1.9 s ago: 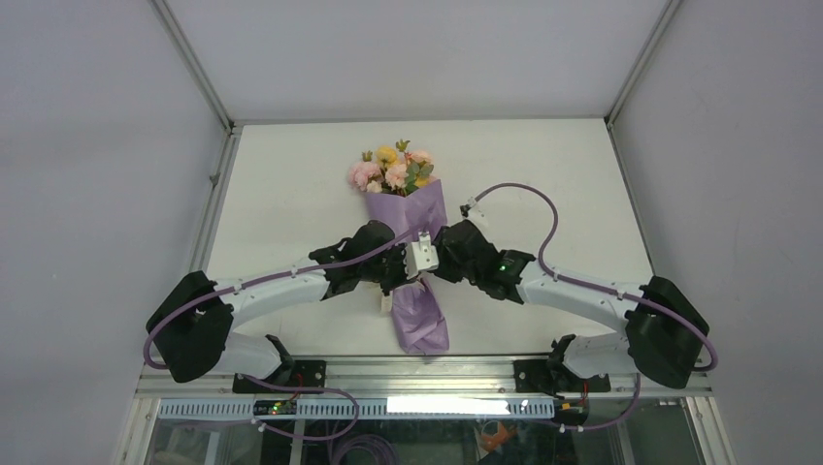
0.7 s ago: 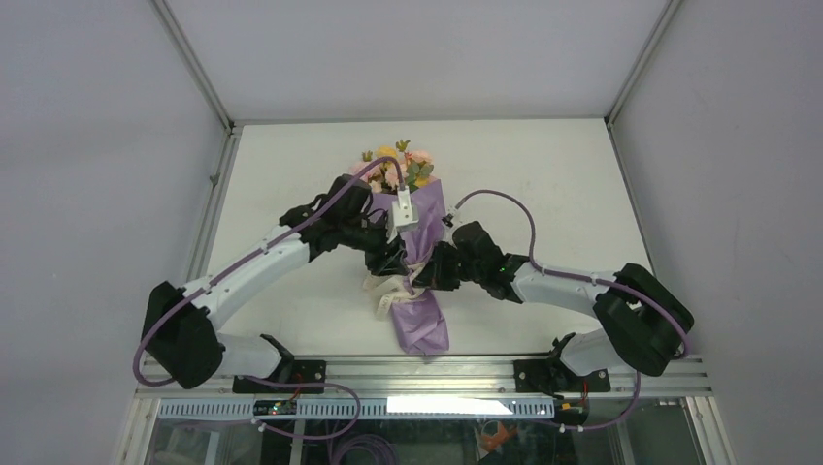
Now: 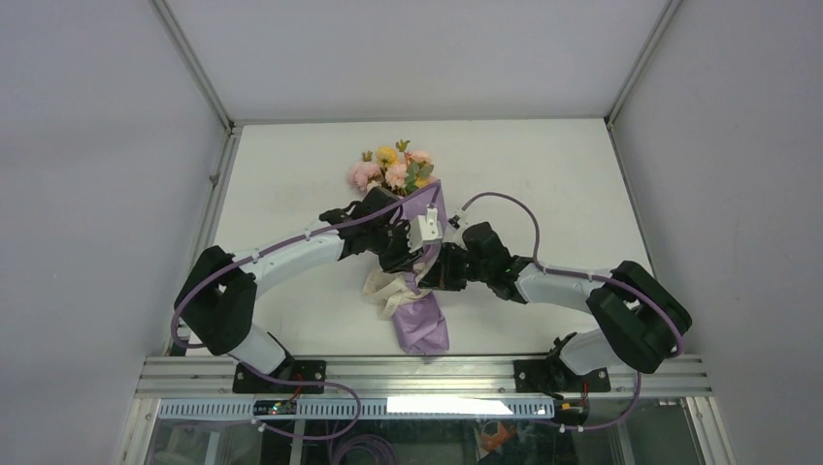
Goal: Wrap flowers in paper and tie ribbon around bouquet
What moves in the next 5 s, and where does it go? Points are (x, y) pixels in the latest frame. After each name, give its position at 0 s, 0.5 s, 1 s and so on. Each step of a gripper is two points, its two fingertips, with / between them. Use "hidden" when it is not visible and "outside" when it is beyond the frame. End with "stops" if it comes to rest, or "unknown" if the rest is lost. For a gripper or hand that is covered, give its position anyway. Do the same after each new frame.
robot's left gripper: (411, 261)/(412, 269) (412, 265)/(413, 266) (409, 258)/(410, 260) (398, 257)/(401, 271) (382, 257)/(381, 273) (379, 271)/(379, 275) (384, 286)/(383, 287) (377, 286)/(372, 302) (391, 260)/(391, 274) (397, 269)/(397, 270) (406, 270)/(406, 270)
robot's right gripper: (419, 284)/(419, 284) (418, 285)/(418, 285) (412, 281)/(412, 281) (412, 282)/(412, 282) (414, 284)/(414, 284) (414, 284)/(414, 284) (414, 284)/(414, 284) (412, 286)/(412, 286) (408, 294)/(408, 294) (408, 293)/(408, 293) (401, 282)/(401, 282)

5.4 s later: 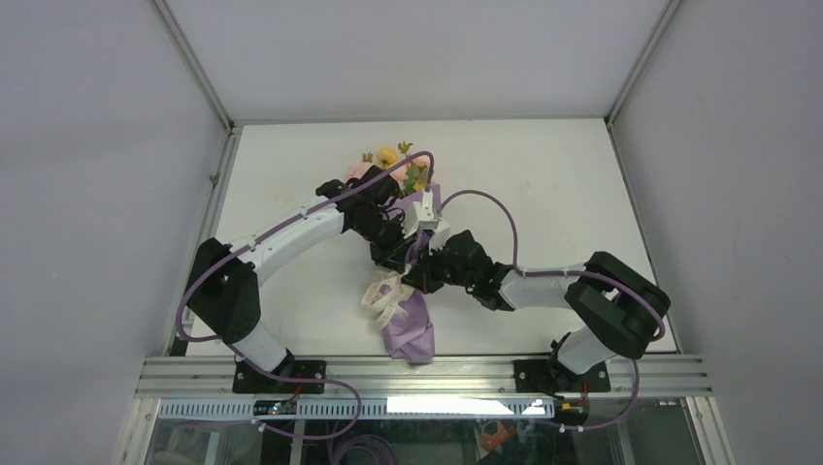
robot's left gripper: (403, 270)/(404, 271) (387, 257)/(388, 281) (392, 254)/(392, 260) (405, 254)/(406, 263) (408, 262)/(412, 267) (409, 260)/(414, 270) (409, 262)/(412, 267) (408, 259)/(413, 267) (407, 263)/(407, 264) stops
robot's right gripper: (402, 279)/(402, 279) (399, 280)/(399, 280) (403, 276)/(403, 276) (408, 269)/(408, 269) (410, 274)/(410, 274) (408, 275)/(408, 275) (408, 264)/(408, 264) (402, 265)/(402, 265) (405, 268)/(405, 268) (407, 268)/(409, 265) (416, 253)/(423, 246)

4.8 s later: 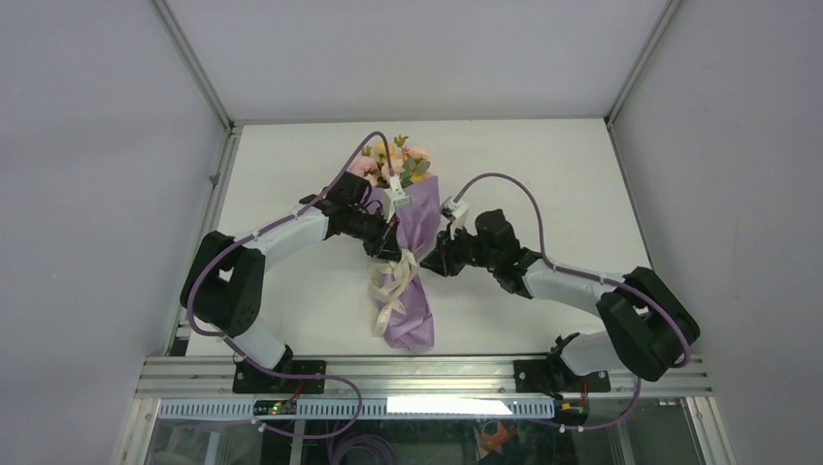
robot's left gripper: (403, 259)/(404, 260) (403, 258)/(403, 259) (402, 259)/(402, 260) (400, 259)/(400, 260) (395, 260)/(395, 261) (394, 259)/(394, 260) (393, 259)/(393, 259) (388, 250)/(395, 260) (385, 251)/(389, 261) (388, 254)/(394, 267) (393, 258)/(393, 259)
robot's right gripper: (420, 263)/(424, 259) (397, 252)/(402, 248) (398, 255)/(404, 253) (408, 257)/(408, 257) (407, 262)/(411, 261) (397, 270)/(412, 262) (394, 301)/(407, 294) (399, 298)/(404, 296) stops

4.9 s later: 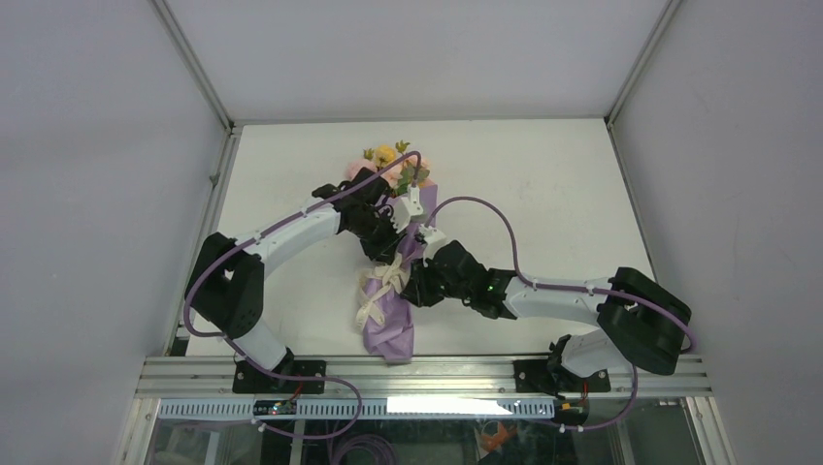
cream ribbon: (381, 286) (382, 283) (386, 277) (389, 274) (389, 274) (391, 275) (391, 275) (391, 275) (391, 275) (391, 275) (398, 272)
robot's left gripper: (392, 260)/(393, 263) (385, 245)/(386, 246) (356, 228)/(357, 229) (345, 228)/(345, 229) (352, 232)/(352, 232) (354, 233)/(354, 234) (357, 234)/(357, 235) (358, 239)/(358, 239) (361, 239)/(361, 239) (361, 238)/(361, 239) (343, 234)/(343, 235)
robot's right gripper: (401, 295)/(405, 293) (405, 295)/(405, 295) (415, 300)/(415, 300) (423, 300)/(423, 300) (421, 285)/(440, 280) (431, 304)/(447, 273) (433, 258)/(455, 256) (436, 262)/(448, 285) (419, 272)/(425, 289) (425, 285)/(425, 285) (454, 266)/(454, 266)

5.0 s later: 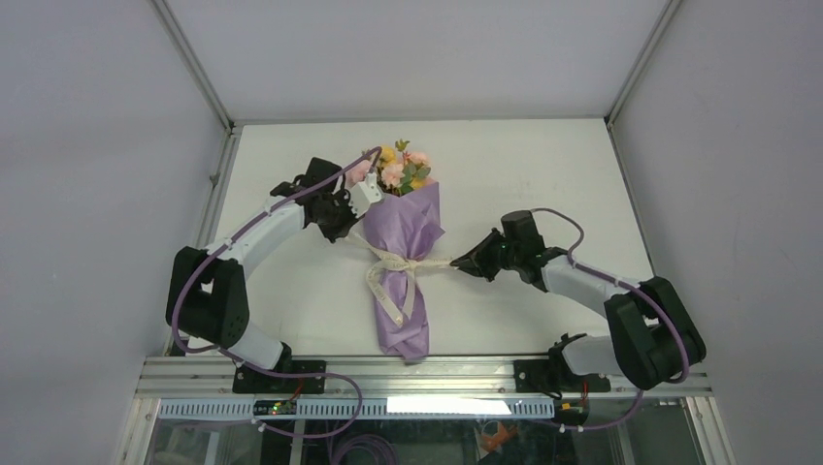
flower bouquet in purple paper: (400, 241) (404, 237) (408, 234) (410, 233) stops
cream ribbon: (397, 272) (401, 269) (402, 266) (404, 263) (407, 261) (408, 261) (407, 261) (406, 261) (414, 260) (427, 263) (435, 268)
robot's left gripper: (345, 234)/(346, 234) (326, 249)/(327, 250) (326, 240)/(331, 255) (389, 231)/(391, 248) (396, 234)/(402, 255) (390, 237)/(397, 259) (387, 233)/(394, 254) (391, 205)/(397, 230) (393, 211)/(393, 237) (391, 215)/(389, 240) (386, 217)/(384, 241)
robot's right gripper: (452, 264)/(452, 264) (472, 267)/(472, 267) (468, 253)/(468, 253) (438, 206)/(438, 206) (414, 206)/(445, 213) (441, 261)/(463, 273) (440, 250)/(446, 255) (443, 254)/(443, 254) (462, 266)/(462, 266) (493, 298)/(493, 298) (510, 313)/(521, 317)

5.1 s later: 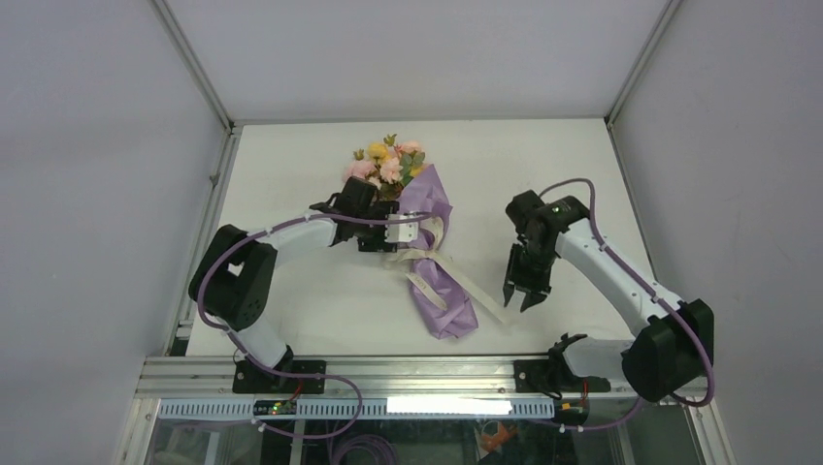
flower bouquet in purple paper: (415, 230) (415, 230) (415, 230) (415, 229) (415, 224) (409, 221) (402, 221) (394, 222) stops
cream ribbon: (436, 268) (436, 268) (436, 268) (436, 267) (439, 257) (429, 253) (417, 255) (402, 257) (389, 258) stops
robot's left gripper: (383, 217)/(382, 242) (375, 237)/(371, 269) (390, 251)/(383, 282) (394, 256)/(393, 261) (379, 257)/(379, 258) (358, 252)/(358, 253) (355, 249)/(355, 249) (331, 232)/(335, 259) (290, 255)/(315, 285) (269, 247)/(308, 258) (259, 261)/(297, 254)
robot's right gripper: (508, 304)/(521, 308) (424, 210)/(443, 209) (432, 222)/(450, 219) (439, 225)/(448, 223) (461, 232)/(461, 232) (459, 241)/(459, 241) (458, 244)/(459, 244) (469, 241)/(481, 244) (421, 293)/(425, 292) (433, 262)/(462, 259) (550, 235)/(584, 255)

